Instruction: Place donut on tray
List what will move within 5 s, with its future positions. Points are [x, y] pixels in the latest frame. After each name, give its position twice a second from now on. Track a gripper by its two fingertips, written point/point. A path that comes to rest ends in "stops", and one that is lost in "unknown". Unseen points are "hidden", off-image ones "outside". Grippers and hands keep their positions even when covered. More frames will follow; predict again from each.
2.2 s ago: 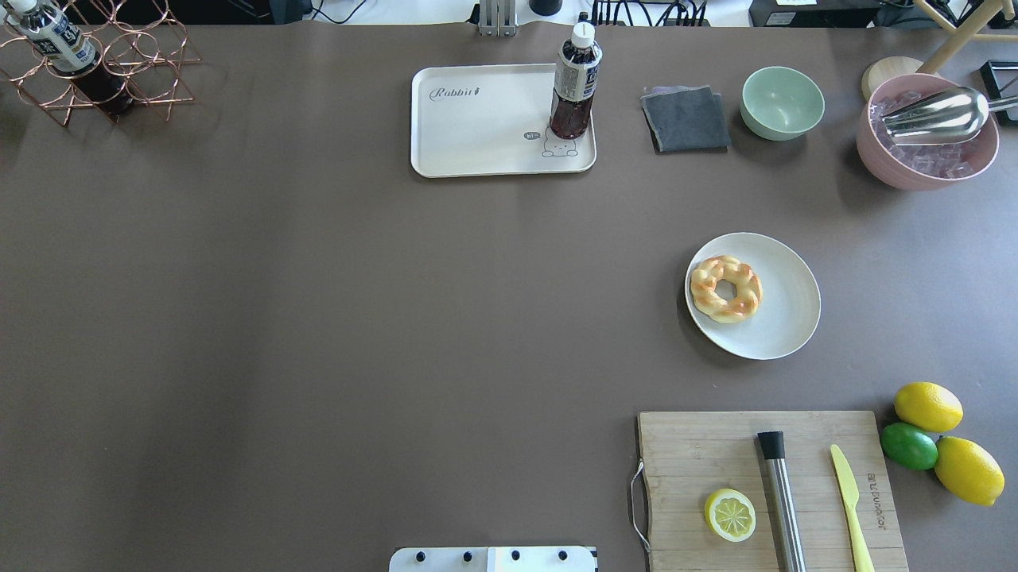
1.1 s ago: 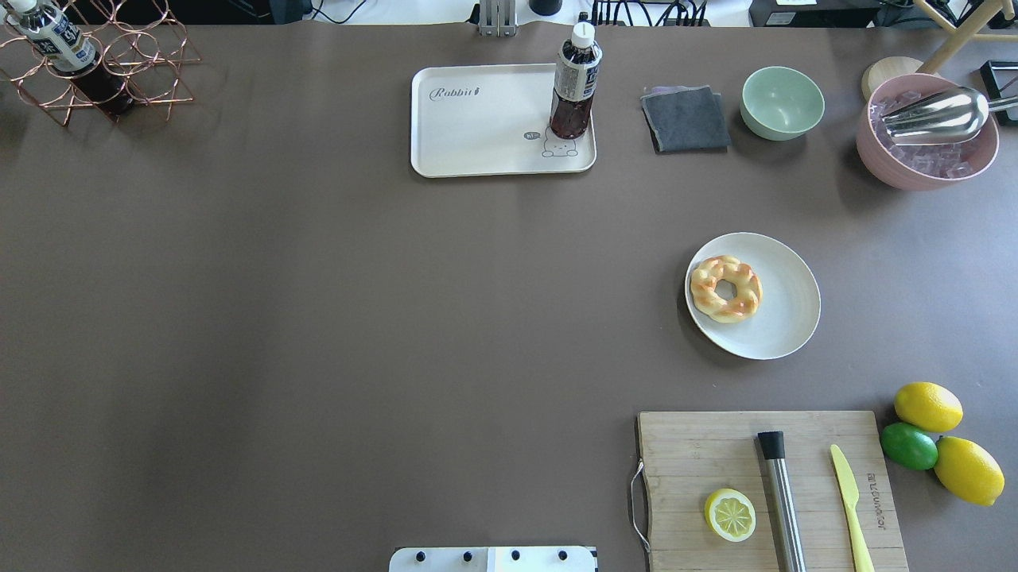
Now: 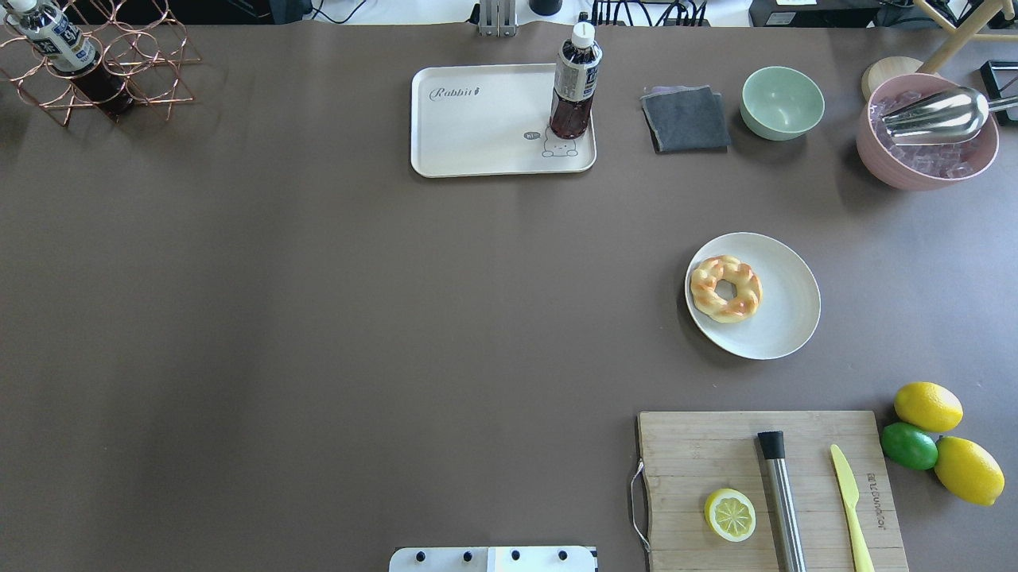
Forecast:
robot's right gripper: outside outside outside outside outside outside outside [987, 241]/outside [857, 266]/[912, 265] [813, 305]/[866, 299] [795, 307]/[847, 301]

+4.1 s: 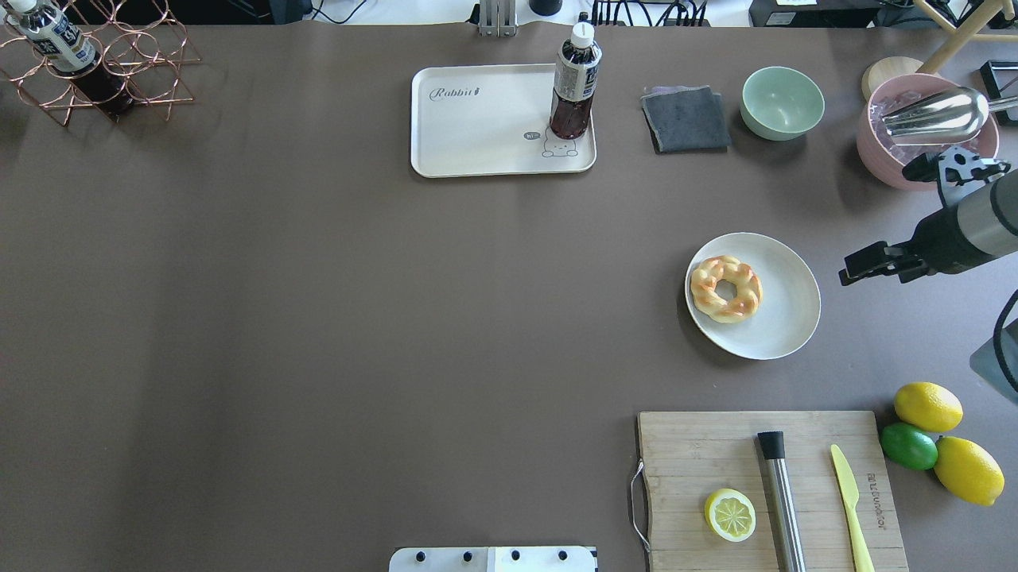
white round plate: [752, 296] [752, 296] [752, 296] [753, 298] [759, 309] [766, 285] [756, 248] [689, 231] [622, 215] [550, 219] [512, 233]
golden braided donut: [727, 289] [727, 289] [727, 289] [728, 292] [737, 312] [743, 290] [731, 254] [664, 234] [598, 215] [528, 219] [491, 234]
robot's left gripper: outside outside outside outside outside outside outside outside [23, 126]/[83, 108] [194, 165]/[255, 149] [301, 201]/[367, 189]
robot's right gripper: [842, 279]/[897, 276] [809, 306]/[862, 300] [793, 307]/[844, 300] [796, 307]/[826, 303] [810, 305]/[814, 305] [830, 278]/[832, 278] [827, 243]/[829, 243] [775, 217]/[777, 217] [692, 220]/[695, 220] [621, 230]/[623, 230] [582, 245]/[585, 245]

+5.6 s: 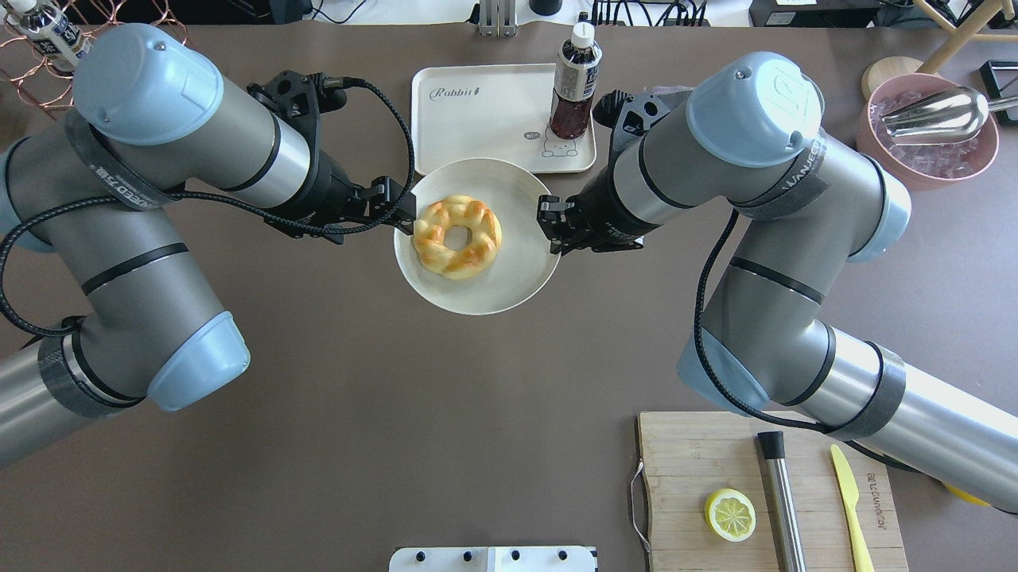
white round plate: [477, 235] [471, 234] [471, 234] [468, 231] [468, 229] [468, 228] [463, 234] [450, 245] [386, 263] [373, 234] [372, 194]
golden braided donut: [456, 237] [450, 234] [449, 234] [449, 231] [449, 229] [449, 228] [445, 237] [433, 252] [373, 268] [362, 240] [362, 202]
robot's left gripper: [345, 236]/[411, 229] [361, 247]/[414, 241] [387, 248]/[398, 247] [385, 249]/[400, 247] [385, 249]/[398, 248] [391, 249]/[393, 248] [390, 249]/[393, 249] [376, 253]/[379, 253] [316, 269]/[319, 268] [221, 245]/[224, 245] [269, 198]/[272, 197]
robot's right gripper: [554, 247]/[557, 247] [548, 245]/[551, 246] [547, 245]/[549, 246] [545, 243]/[548, 244] [546, 241]/[548, 241] [545, 239]/[548, 240] [509, 225]/[552, 242] [508, 209]/[573, 239] [604, 178]/[665, 213] [767, 209]/[825, 229] [896, 232]/[959, 231]

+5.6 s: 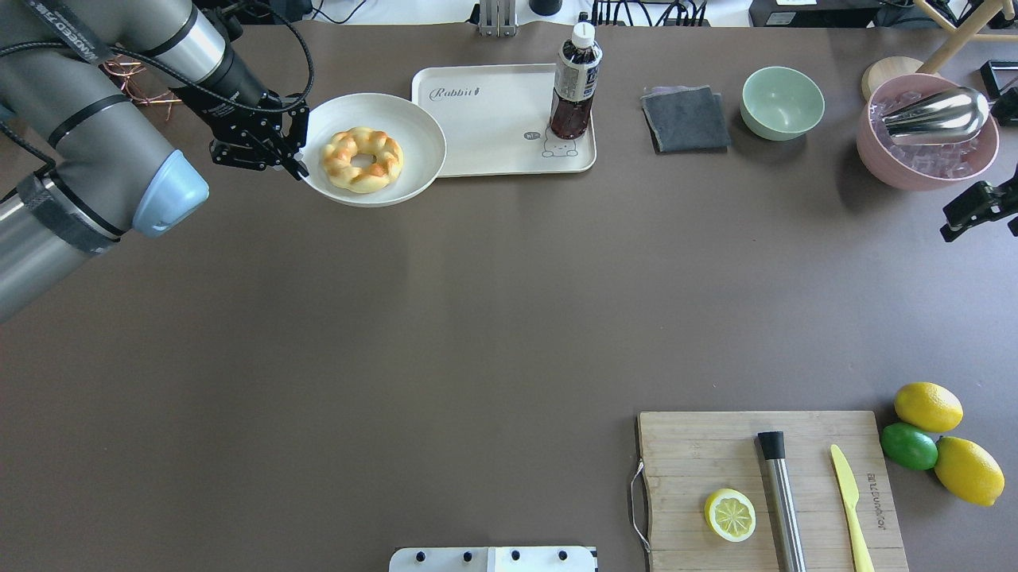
white round plate: [371, 149] [423, 133] [476, 116] [469, 104] [470, 97] [471, 109] stops
golden braided donut: [363, 159] [417, 144] [471, 129] [468, 116] [471, 109] [472, 122] stops
robot's left gripper: [337, 163]/[340, 161] [414, 159]/[416, 158] [442, 156]/[443, 154] [429, 148]/[431, 146] [438, 143]/[440, 141] [428, 156]/[449, 131] [387, 150]/[431, 120] [286, 118]/[336, 100] [107, 87]/[168, 78] outside outside
robot's right gripper: [983, 244]/outside outside outside outside outside outside outside stops

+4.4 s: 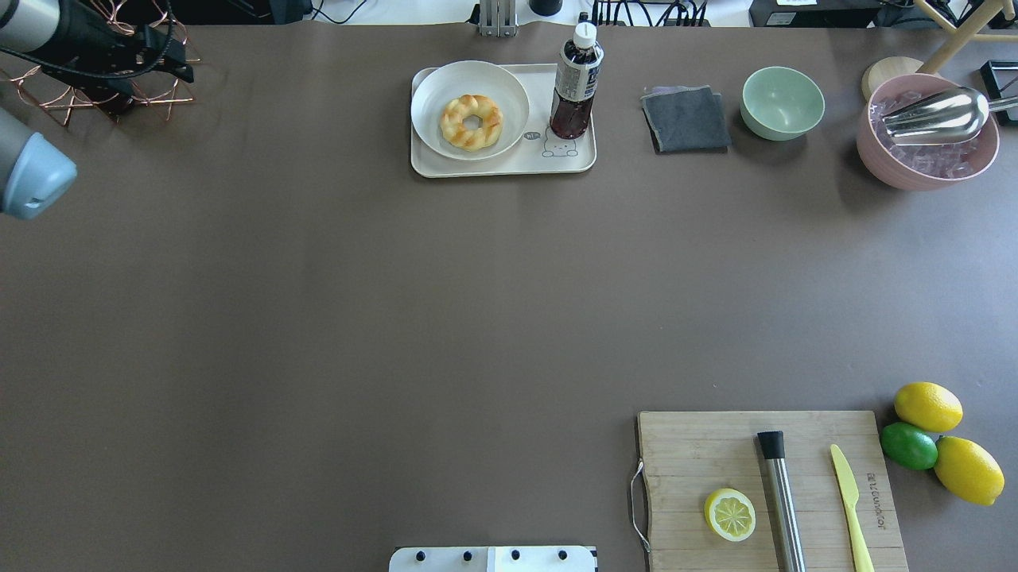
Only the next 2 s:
robot's left gripper: outside/[23, 108] outside outside outside outside

